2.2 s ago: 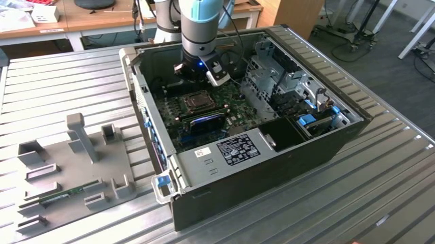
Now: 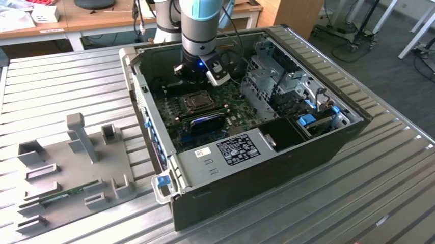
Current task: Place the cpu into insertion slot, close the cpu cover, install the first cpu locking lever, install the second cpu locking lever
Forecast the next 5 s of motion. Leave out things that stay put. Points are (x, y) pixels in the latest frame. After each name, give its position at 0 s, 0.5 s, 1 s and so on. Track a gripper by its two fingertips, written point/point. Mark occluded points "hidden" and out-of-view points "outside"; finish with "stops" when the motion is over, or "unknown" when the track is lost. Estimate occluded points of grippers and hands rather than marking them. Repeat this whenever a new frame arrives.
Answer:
gripper: (197, 86)/(197, 86) (197, 86)/(197, 86) (197, 86)/(197, 86) (197, 86)/(197, 86) (197, 86)/(197, 86) (197, 87)/(197, 87) (196, 89)/(196, 89) (195, 92)/(194, 92) (194, 93)/(194, 93) stops

